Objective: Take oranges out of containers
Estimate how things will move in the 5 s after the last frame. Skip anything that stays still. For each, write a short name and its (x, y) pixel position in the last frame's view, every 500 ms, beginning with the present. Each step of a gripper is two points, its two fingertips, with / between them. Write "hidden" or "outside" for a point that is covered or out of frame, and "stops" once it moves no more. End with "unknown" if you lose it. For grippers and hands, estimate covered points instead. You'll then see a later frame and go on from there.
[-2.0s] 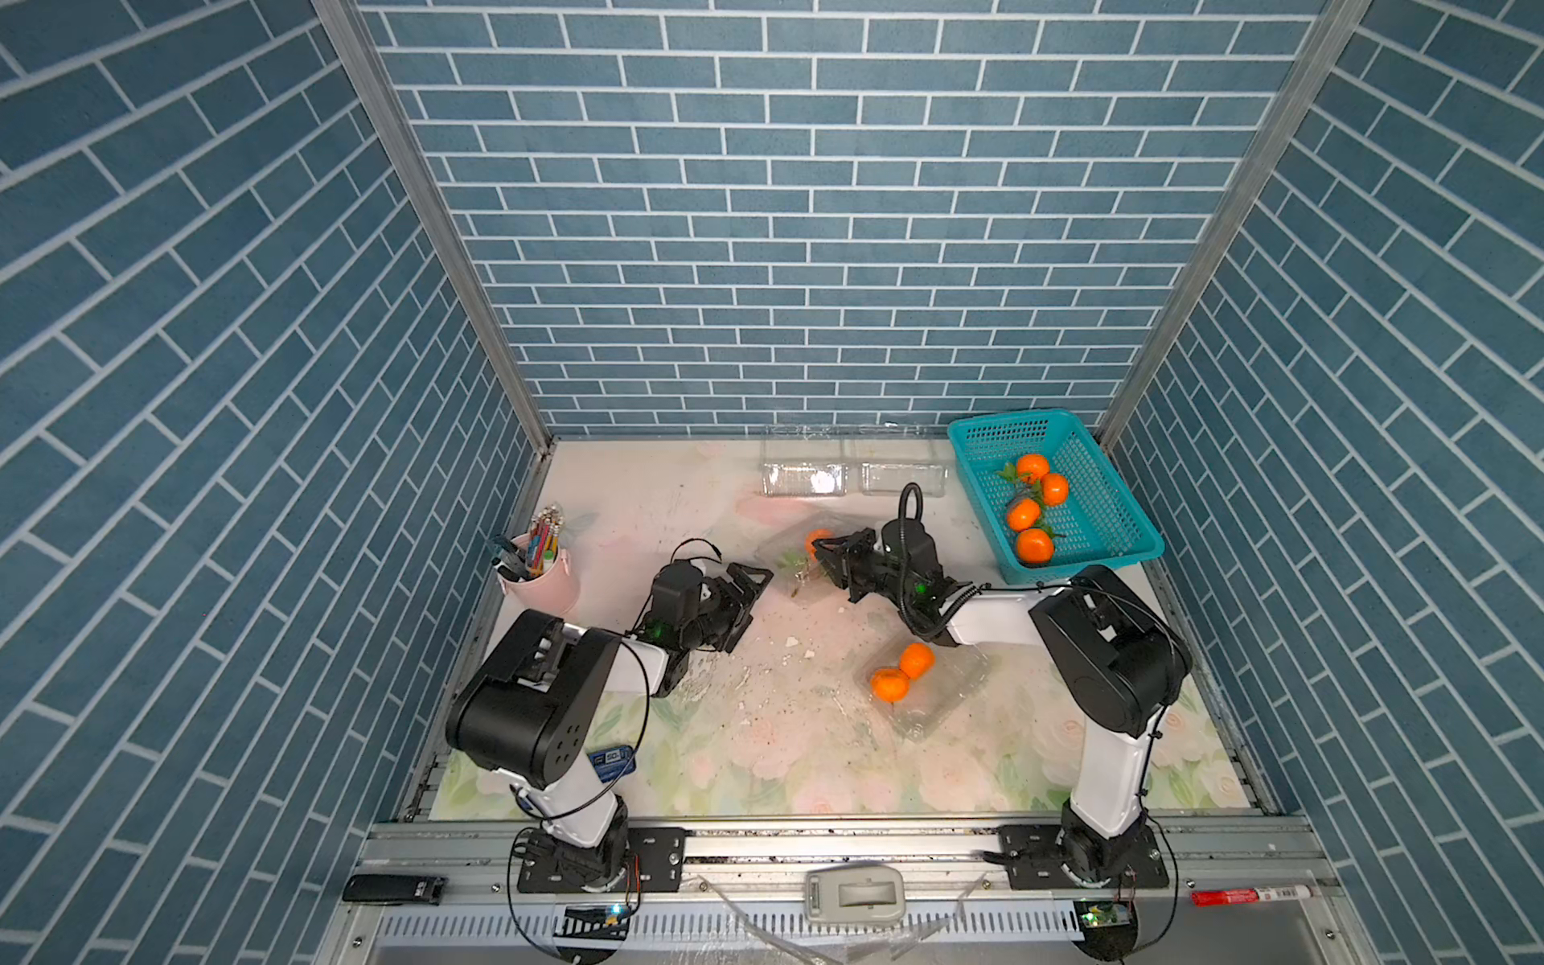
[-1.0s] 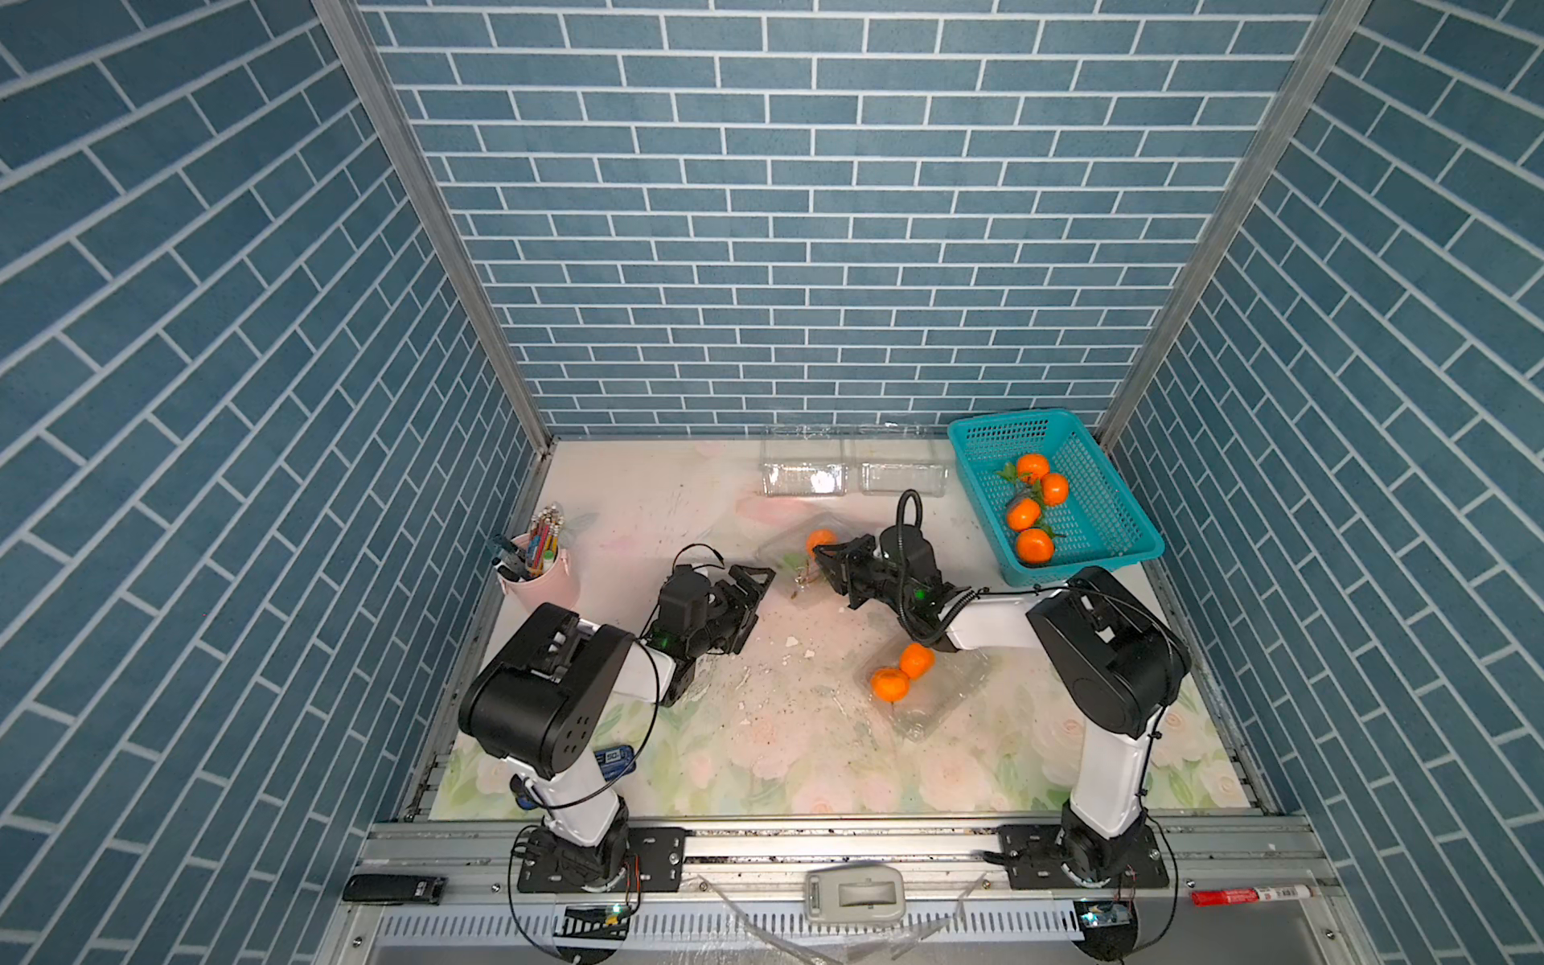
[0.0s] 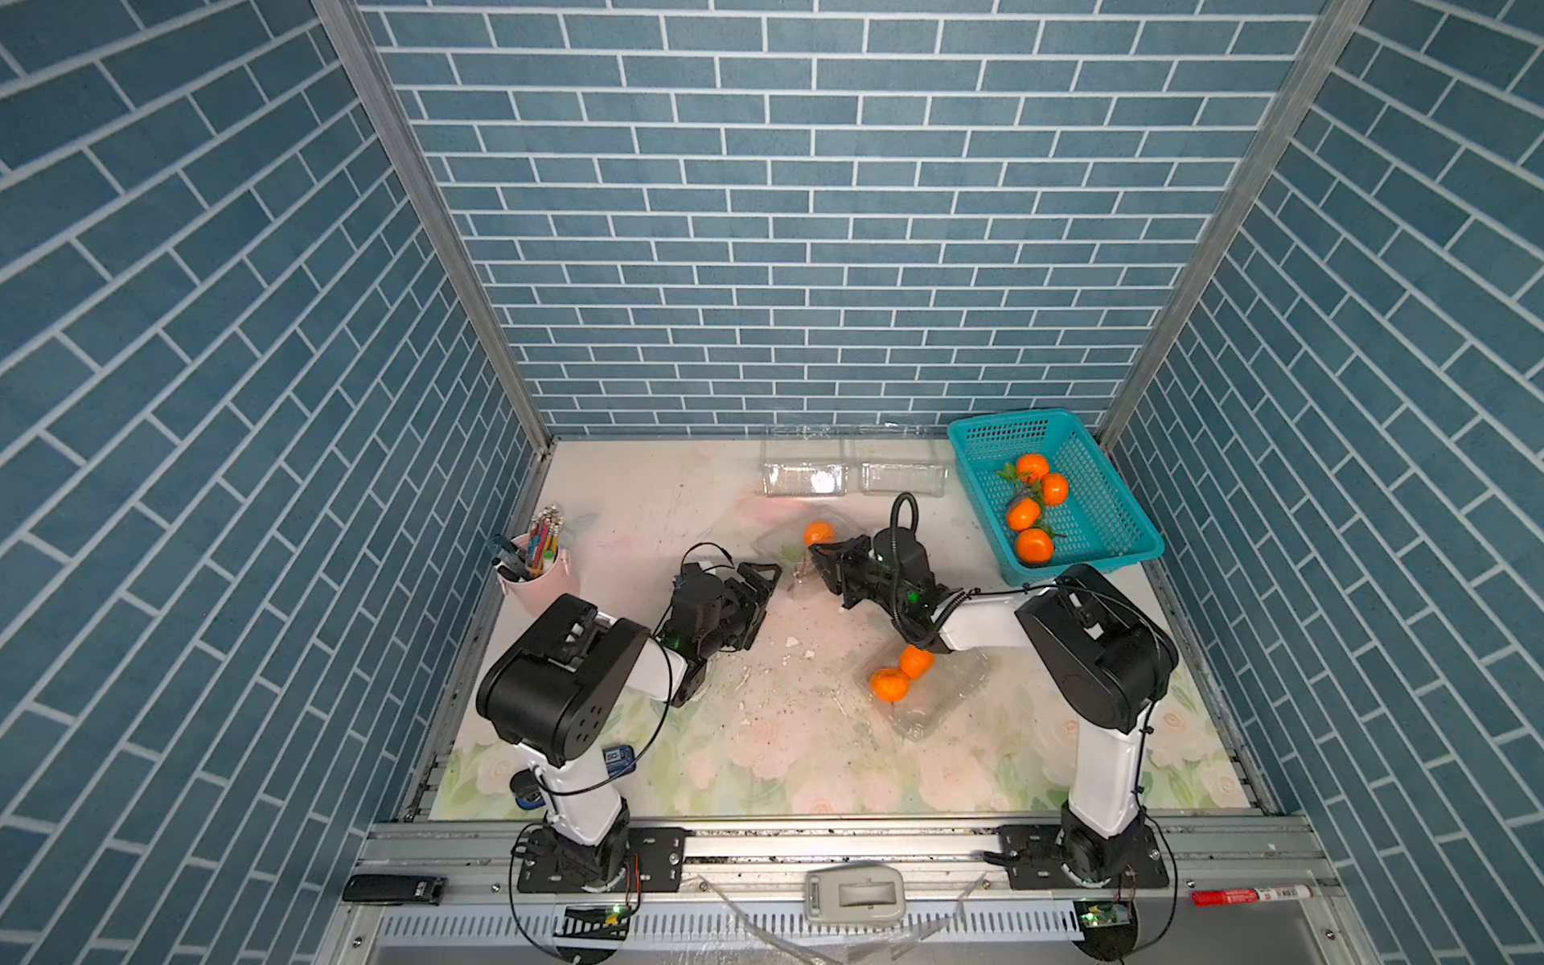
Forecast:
orange: (818, 536) (815, 533) (797, 533) (804, 537) (808, 550) (810, 552) (802, 550) (796, 550) (794, 552) (792, 554) (805, 577)
clear plastic clamshell container: (808, 555) (806, 552) (790, 550) (793, 553) (787, 555) (788, 555) (782, 553) (776, 552) (771, 552) (764, 549) (787, 570)
robot's left gripper: (765, 610)/(782, 570) (762, 610)/(779, 569) (769, 613)/(787, 574) (749, 617)/(768, 576) (730, 620)/(755, 577) (735, 613)/(762, 572) (744, 593)/(770, 552) (745, 594)/(771, 553) (745, 596)/(772, 556) (745, 597)/(773, 557) (743, 610)/(771, 570)
robot's right gripper: (810, 548)/(811, 557) (806, 542)/(807, 554) (771, 545)/(771, 558) (781, 528)/(785, 549) (807, 491)/(830, 514) (849, 555)/(867, 555) (840, 559)/(854, 557) (840, 540)/(860, 534) (819, 559)/(835, 554) (819, 571)/(829, 567) (833, 564)/(840, 561)

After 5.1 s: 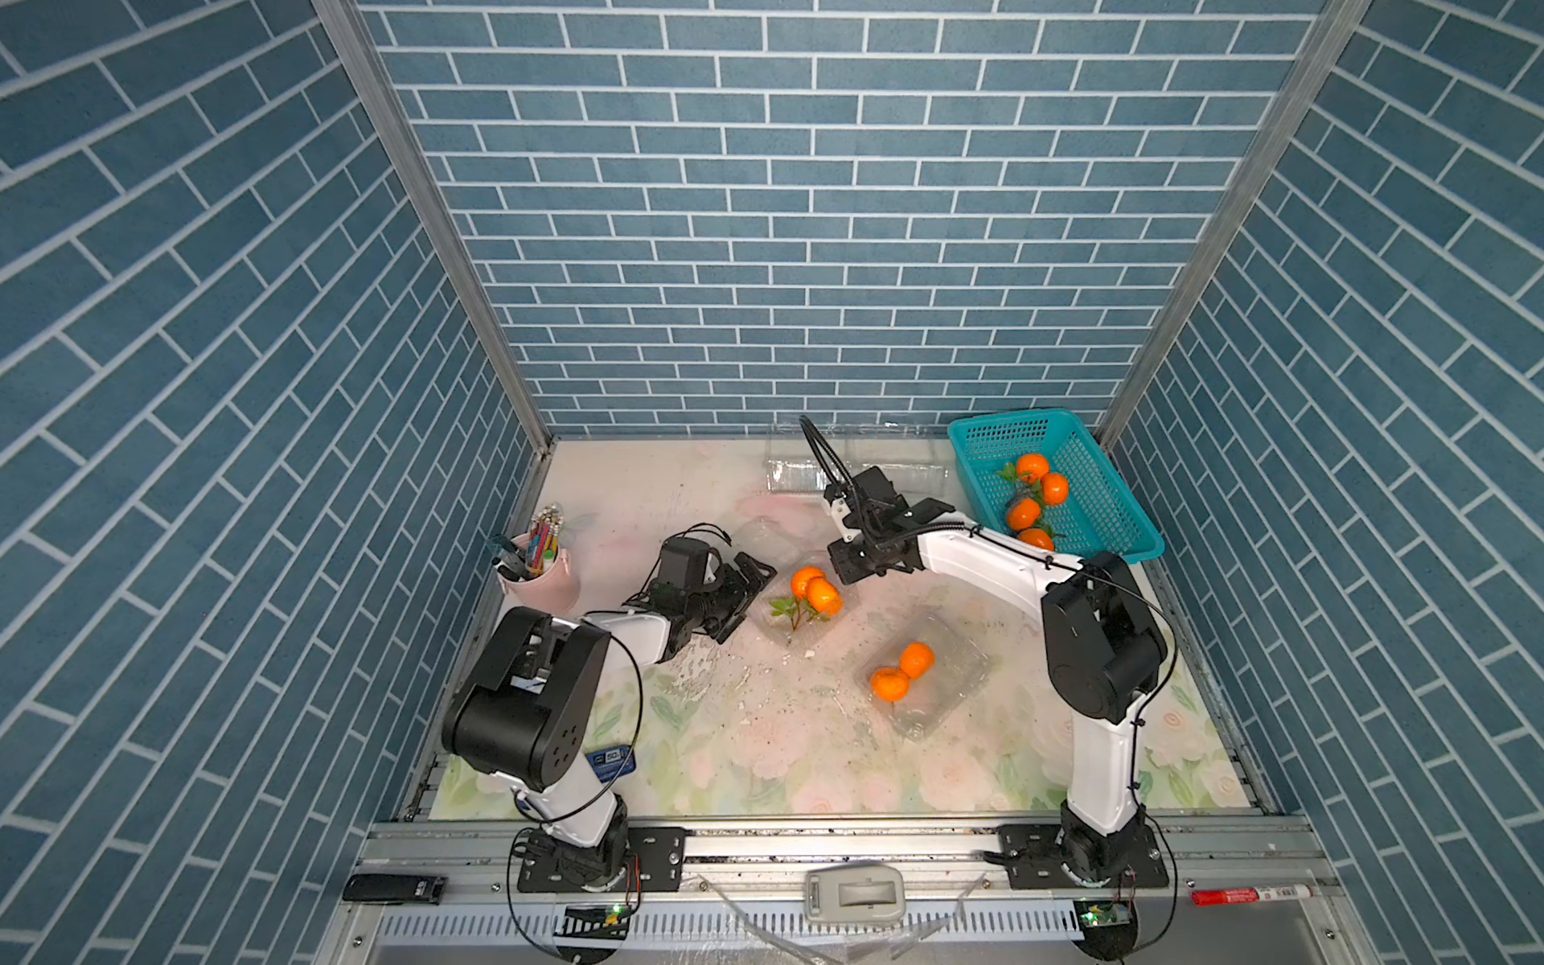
orange with leafy stem: (823, 596) (825, 593) (834, 582) (826, 588) (831, 600) (835, 604) (835, 606) (835, 603) (840, 576) (903, 515) (991, 489)
robot's left gripper: (746, 612)/(775, 572) (744, 612)/(774, 573) (739, 595)/(771, 555) (740, 599)/(772, 560) (732, 615)/(762, 574) (739, 611)/(767, 571) (742, 614)/(770, 575) (742, 616)/(770, 577) (723, 606)/(757, 568) (764, 547)/(809, 519) (864, 516)/(914, 497)
robot's right gripper: (836, 566)/(843, 563) (840, 559)/(845, 557) (845, 537)/(848, 535) (844, 550)/(848, 548) (840, 559)/(858, 551) (813, 572)/(843, 559) (815, 601)/(845, 585) (819, 613)/(839, 602) (821, 578)/(843, 569) (888, 497)/(910, 500) (1023, 468)/(1044, 481)

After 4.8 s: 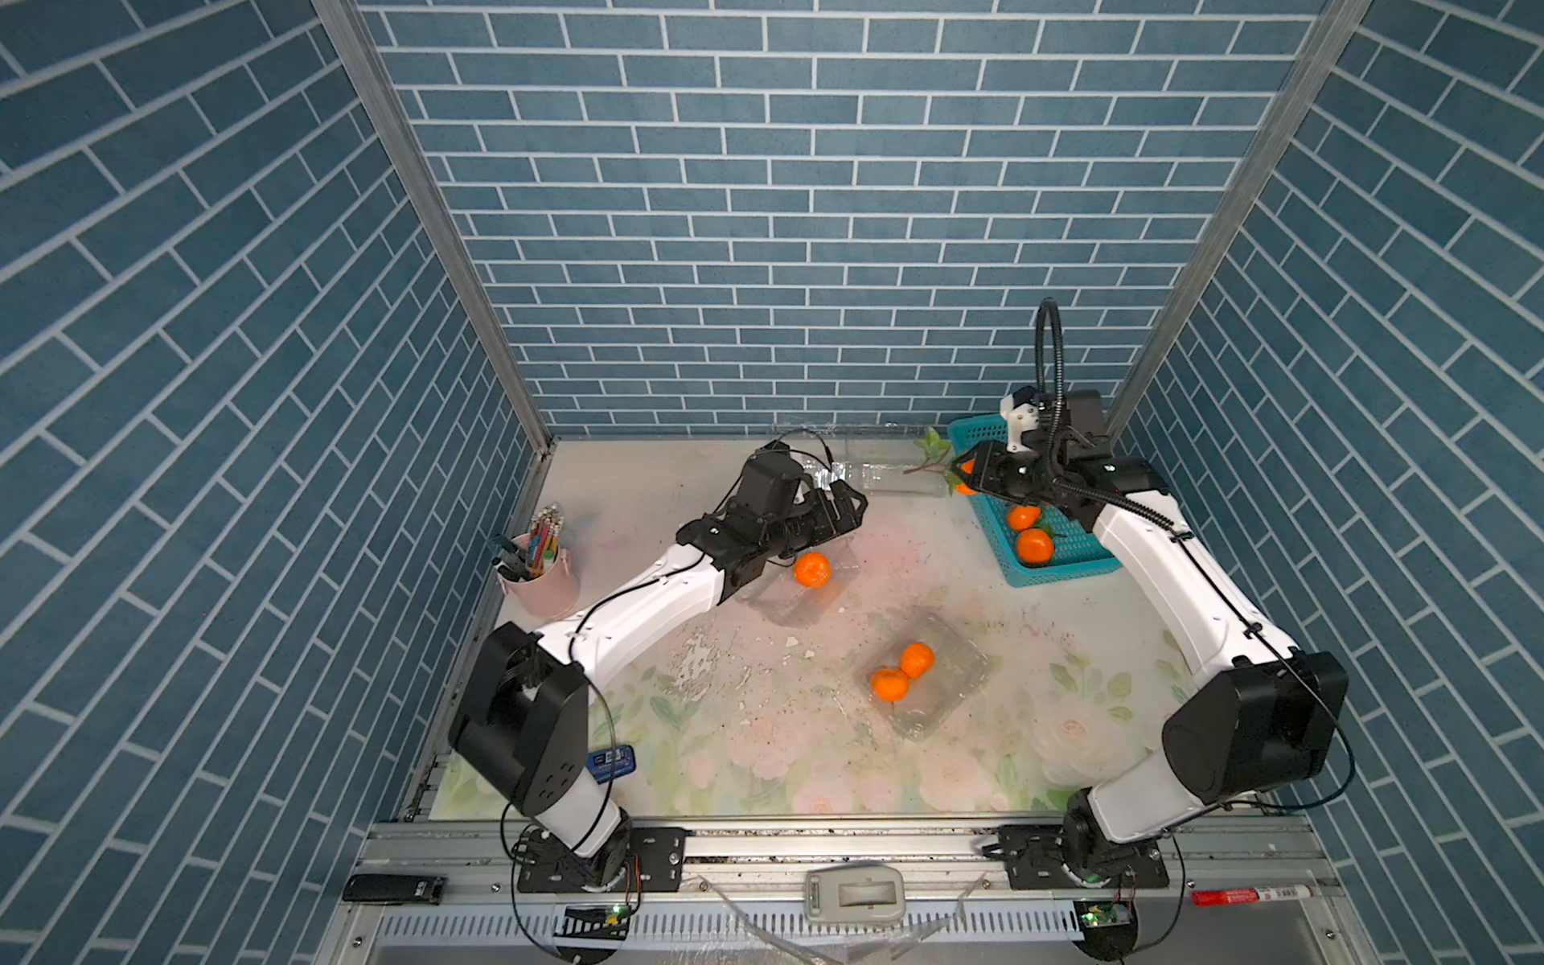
orange with leafy stem: (967, 475) (1017, 504) (1047, 518) stops
orange: (811, 569) (811, 569) (811, 569) (811, 569) (813, 571) (820, 581) (823, 586) hidden hidden (1040, 543) (1042, 543)
robot's left gripper: (817, 524)/(866, 501) (878, 530)/(928, 511) (839, 542)/(888, 521) (751, 573)/(795, 543) (738, 620)/(773, 580) (746, 617)/(776, 575) (747, 616)/(776, 575) (758, 581)/(794, 545) (815, 533)/(860, 505) (898, 557)/(946, 537) (831, 544)/(880, 522)
robot's right gripper: (957, 466)/(979, 474) (1048, 492)/(1067, 507) (1027, 488)/(1072, 514) (870, 483)/(912, 482) (799, 546)/(832, 535) (802, 586)/(837, 572) (801, 596)/(833, 582) (806, 576)/(835, 565) (911, 477)/(943, 481) (1010, 512)/(1049, 531) (956, 481)/(1000, 491)

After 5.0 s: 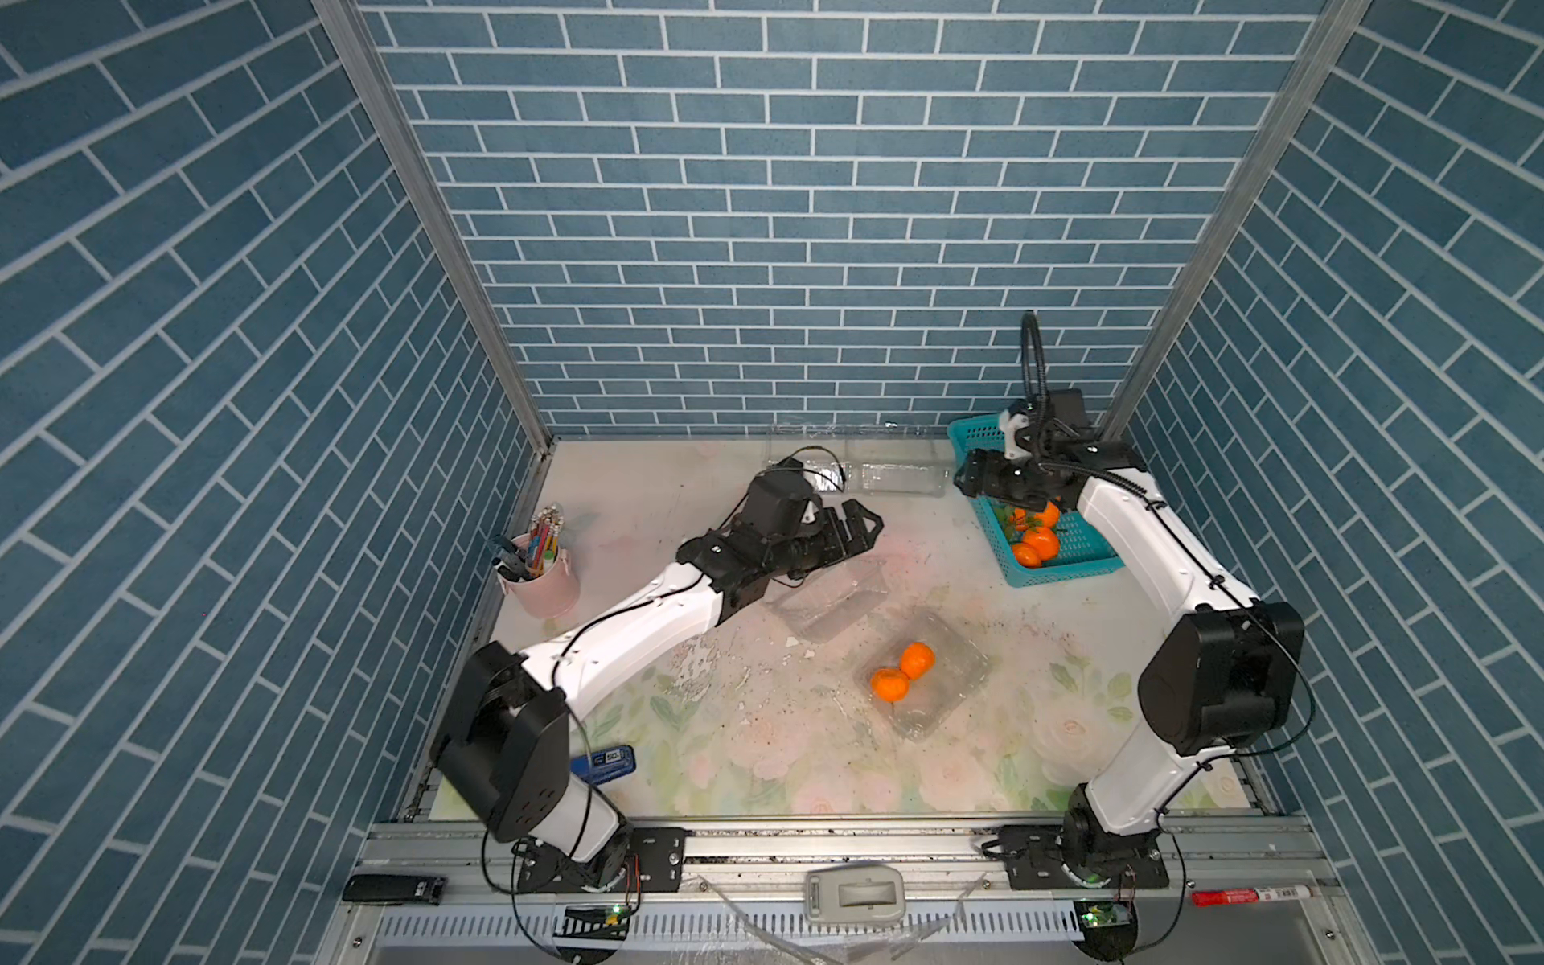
clear plastic clamshell container: (813, 572) (818, 574) (811, 579) (773, 577) (727, 539) (713, 507) (714, 495) (714, 481) stops
robot's left gripper: (831, 544)/(880, 522) (770, 612)/(810, 578) (775, 619)/(811, 581) (733, 636)/(763, 592) (677, 593)/(698, 544) (659, 533)/(680, 486) (665, 541)/(688, 492) (717, 554)/(740, 506) (728, 520)/(754, 476) (721, 505)/(750, 463) (745, 556)/(782, 518)
robot's right gripper: (956, 481)/(999, 491) (856, 553)/(880, 549) (850, 582)/(862, 578) (821, 594)/(828, 592) (771, 547)/(776, 547) (752, 512)/(765, 513) (730, 480)/(771, 485) (836, 421)/(889, 436) (895, 523)/(947, 536) (888, 532)/(939, 545) (919, 578)/(973, 591)

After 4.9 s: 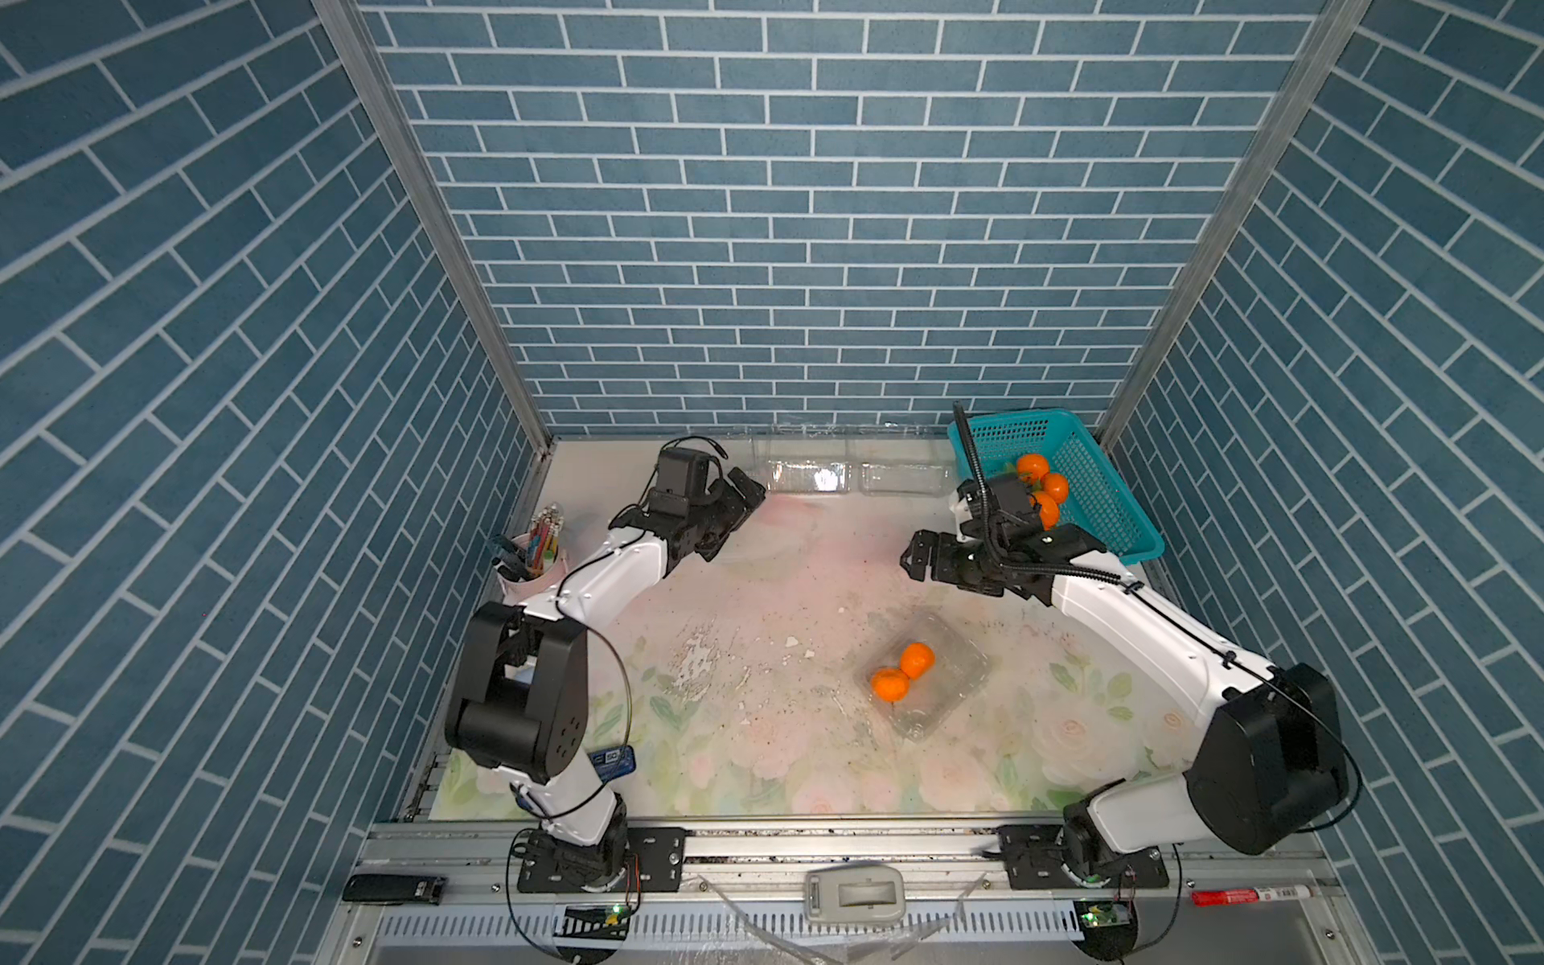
clear plastic clamshell container: (922, 671) (922, 671) (920, 672) (912, 668) (898, 661) (893, 661) (887, 657) (859, 626) (830, 595) (815, 579) (815, 579)
orange: (888, 685) (888, 685) (885, 684) (878, 675) (865, 664) (856, 666) (852, 660) (830, 629) (808, 598) (795, 583) (789, 579)
orange: (914, 659) (914, 659) (913, 659) (909, 654) (897, 646) (888, 644) (884, 641) (862, 613) (841, 584) (829, 571) (829, 572)
robot's left gripper: (729, 531)/(764, 491) (806, 648)/(845, 608) (843, 687)/(876, 639) (855, 678)/(881, 627) (798, 610)/(819, 559) (770, 617)/(796, 566) (820, 678)/(848, 629) (803, 620)/(823, 569) (758, 553)/(779, 504) (750, 562)/(777, 516) (760, 571)/(795, 534)
robot's right gripper: (906, 561)/(958, 573) (935, 636)/(990, 650) (926, 636)/(978, 652) (920, 632)/(969, 652) (889, 594)/(932, 619) (882, 576)/(926, 598) (893, 634)/(941, 649) (866, 600)/(908, 621) (827, 549)/(864, 572) (842, 559)/(880, 581) (845, 545)/(876, 566)

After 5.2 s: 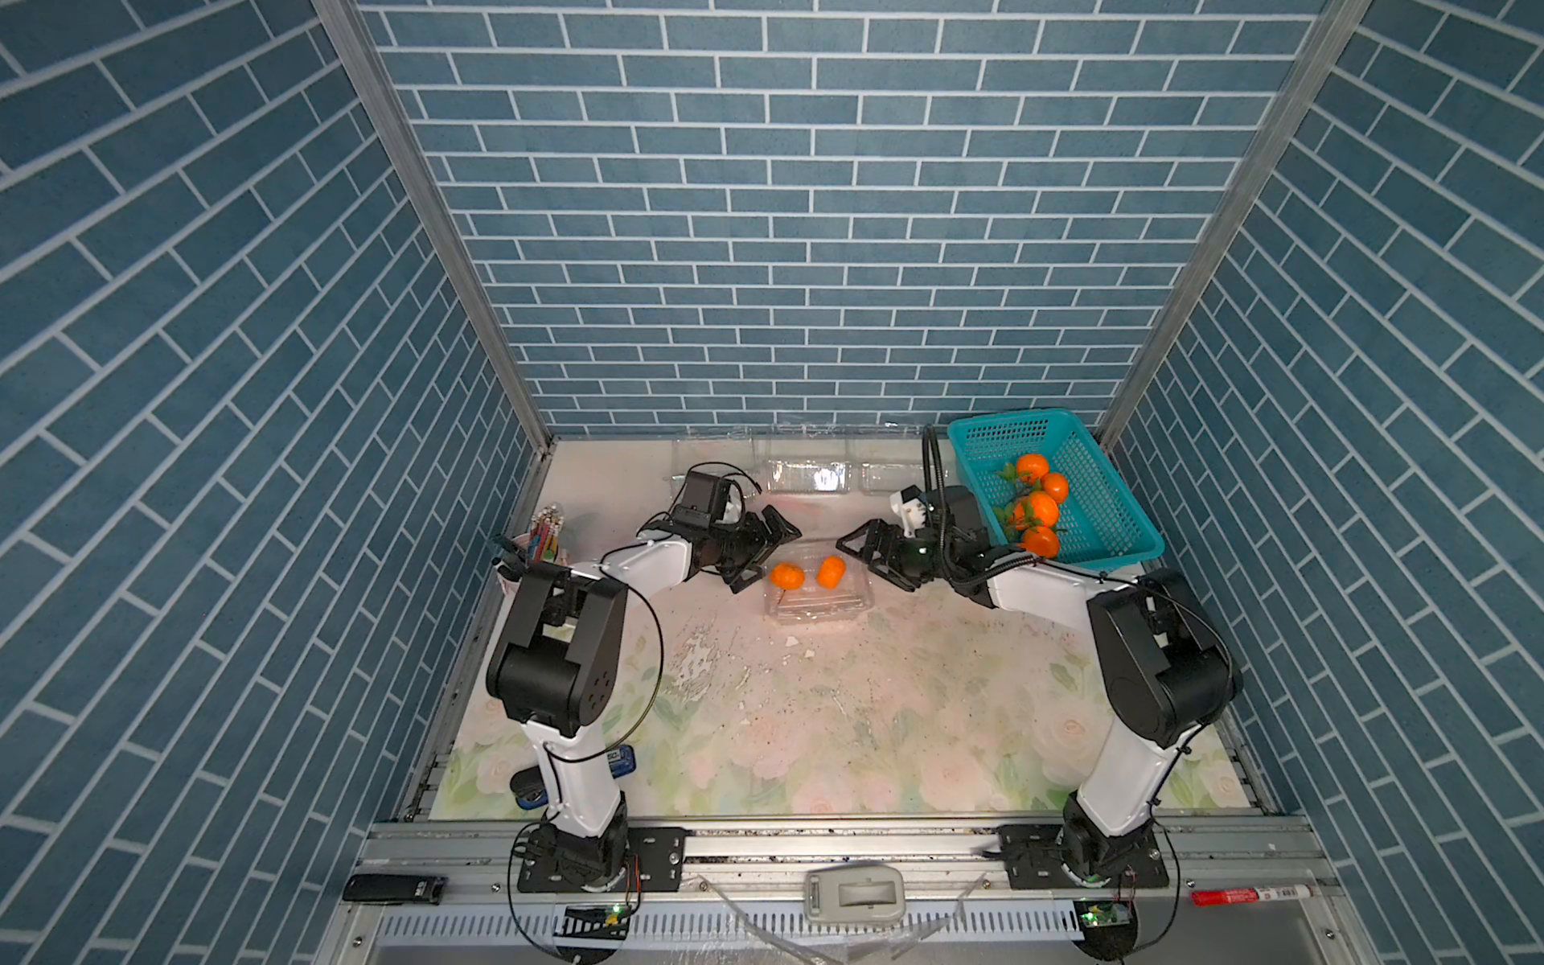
robot's left gripper: (766, 571)/(800, 534) (768, 575)/(801, 538) (769, 574)/(802, 537) (769, 567)/(801, 530) (753, 556)/(783, 518) (743, 587)/(774, 550) (759, 648)/(789, 611) (766, 634)/(789, 597) stops
robot's right gripper: (838, 544)/(866, 566) (834, 533)/(857, 555) (834, 537)/(850, 557) (827, 550)/(839, 569) (833, 559)/(838, 573) (830, 551)/(833, 564) (827, 554)/(829, 566) stops

